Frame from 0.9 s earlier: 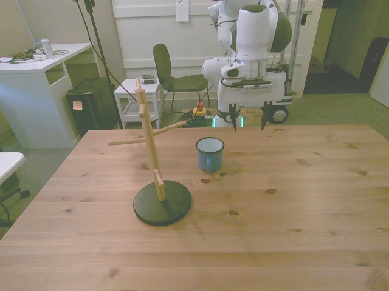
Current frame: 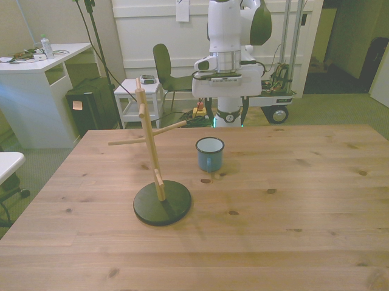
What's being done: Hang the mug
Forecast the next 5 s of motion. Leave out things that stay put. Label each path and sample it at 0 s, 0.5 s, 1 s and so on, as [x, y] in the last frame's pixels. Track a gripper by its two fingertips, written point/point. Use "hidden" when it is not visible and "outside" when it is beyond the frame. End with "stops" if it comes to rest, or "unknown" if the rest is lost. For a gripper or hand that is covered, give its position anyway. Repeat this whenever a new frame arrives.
blue mug: [210, 154] [210, 154] [210, 154] [210, 154] [209, 154] [205, 154] [203, 153] [204, 153] [199, 135] [192, 109] [191, 106]
gripper: [218, 123]/[243, 122] [206, 125]/[231, 125] [204, 134]/[230, 134] [216, 146]/[242, 146] [217, 150]/[242, 150] [208, 148]/[228, 148] [215, 147]/[228, 147] [221, 148]/[222, 148] [214, 122]/[214, 122] [208, 93]/[209, 93] [210, 91]/[211, 91]

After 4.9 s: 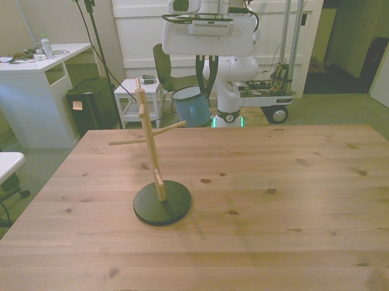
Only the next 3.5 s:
blue mug: [191, 106] [191, 108] [185, 107] [173, 106] [163, 107] [163, 111] [168, 134] [172, 142]
gripper: [210, 92]/[211, 92] [210, 95]/[210, 95] [203, 94]/[203, 94] [190, 93]/[191, 93] [178, 95]/[179, 95] [179, 98]/[180, 98] [174, 98]/[183, 99] [195, 96]/[217, 95]

